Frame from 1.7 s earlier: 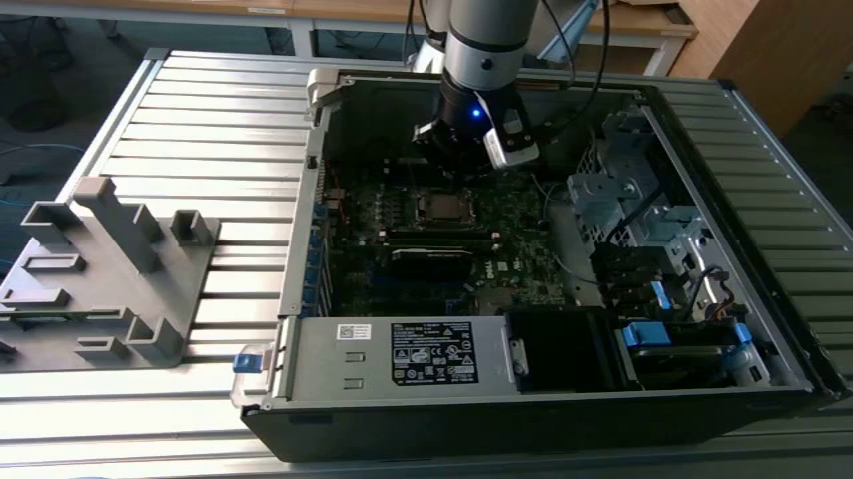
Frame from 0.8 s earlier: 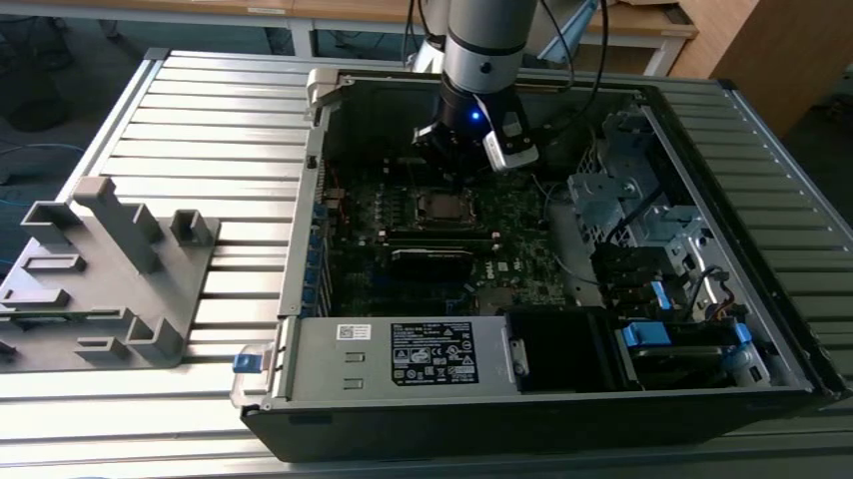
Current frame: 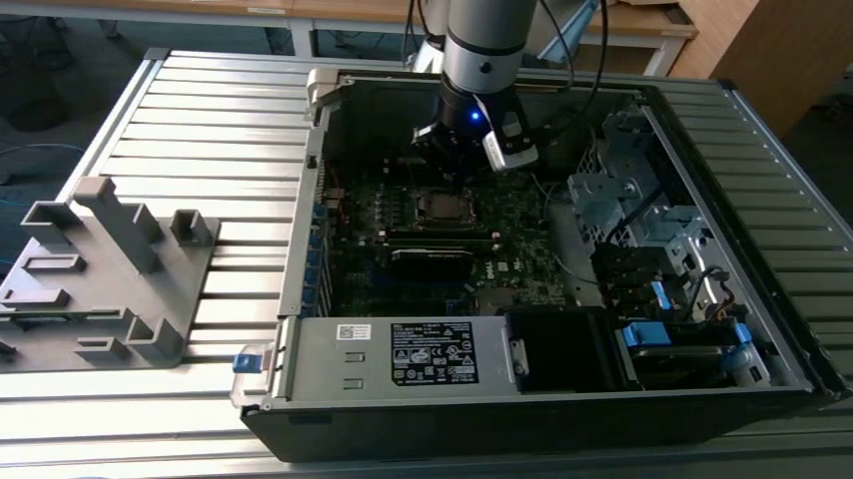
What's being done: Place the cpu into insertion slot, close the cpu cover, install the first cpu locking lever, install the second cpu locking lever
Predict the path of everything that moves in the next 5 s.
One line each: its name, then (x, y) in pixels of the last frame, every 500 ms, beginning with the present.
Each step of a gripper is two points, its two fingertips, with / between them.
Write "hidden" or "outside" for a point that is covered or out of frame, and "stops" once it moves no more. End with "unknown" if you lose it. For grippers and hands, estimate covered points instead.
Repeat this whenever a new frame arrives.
metal CPU locking lever: (472, 209) (471, 209) (471, 209) (470, 209) (469, 208) (465, 208) (462, 208) (458, 208) stops
gripper: (456, 193)/(455, 193) (454, 194)/(454, 194) (454, 194)/(453, 194) (454, 194)/(453, 194) (450, 194)/(449, 194) (443, 194)/(442, 194) (439, 196)/(438, 196) (435, 198)/(435, 198) (430, 199)/(429, 199) stops

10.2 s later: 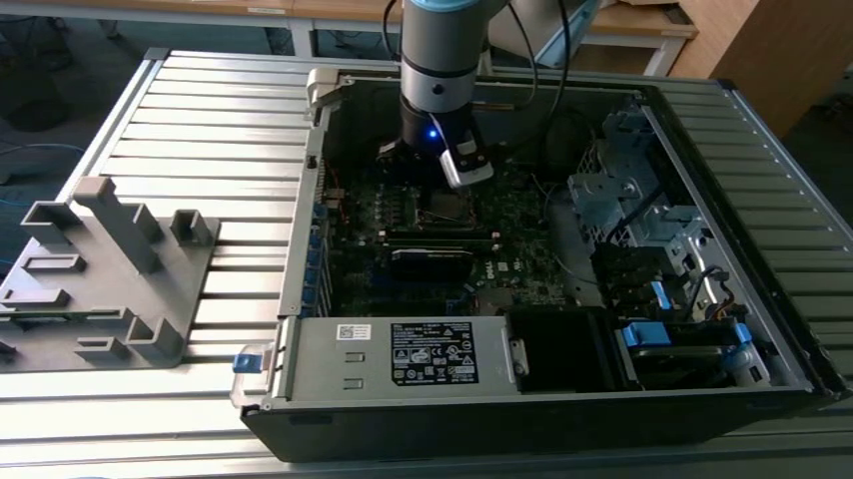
gripper: (425, 206)/(424, 206) (425, 203)/(424, 203) (425, 199)/(425, 199) (425, 198)/(425, 198) (427, 199)/(427, 199) (433, 199)/(432, 199) (443, 199)/(443, 199) stops

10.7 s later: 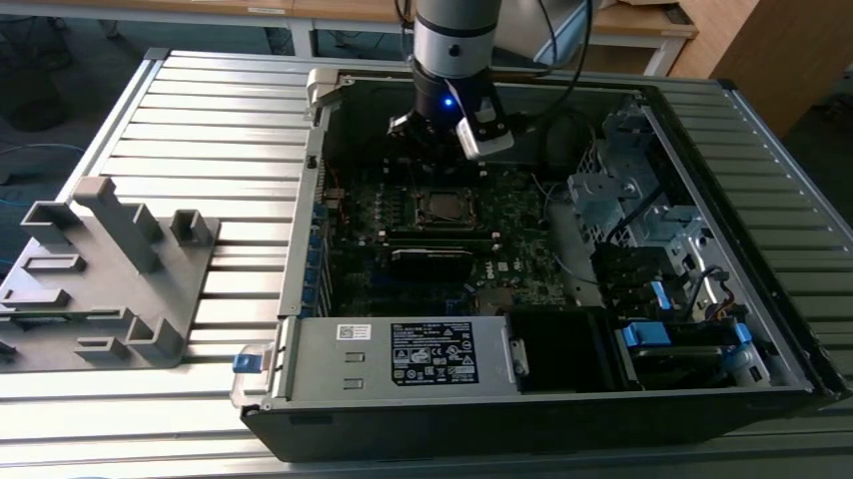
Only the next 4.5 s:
gripper: (437, 186)/(437, 185) (428, 186)/(428, 186) (426, 185)/(425, 185) (426, 180)/(426, 180) (427, 179)/(426, 179) (425, 179)/(425, 179) (416, 179)/(416, 179) (405, 179)/(405, 179) stops

